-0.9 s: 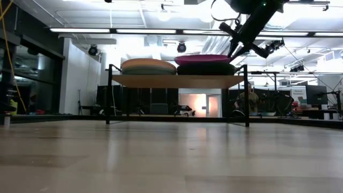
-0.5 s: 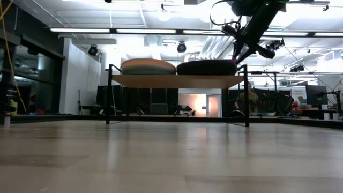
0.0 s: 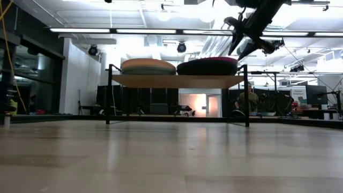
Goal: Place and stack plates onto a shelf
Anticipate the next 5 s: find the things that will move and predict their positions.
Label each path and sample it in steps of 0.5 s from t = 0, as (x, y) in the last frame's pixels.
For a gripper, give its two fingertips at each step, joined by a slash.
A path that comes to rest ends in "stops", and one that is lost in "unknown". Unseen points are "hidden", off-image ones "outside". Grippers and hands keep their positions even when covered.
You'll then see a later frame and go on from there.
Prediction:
robot's left gripper: outside outside outside outside outside (97, 14)/(97, 14) stops
robot's right gripper: (229, 56)/(237, 61) (231, 39)/(237, 44) (231, 4)/(232, 12) outside outside outside outside outside outside (273, 31)/(273, 31) (269, 47)/(269, 47)

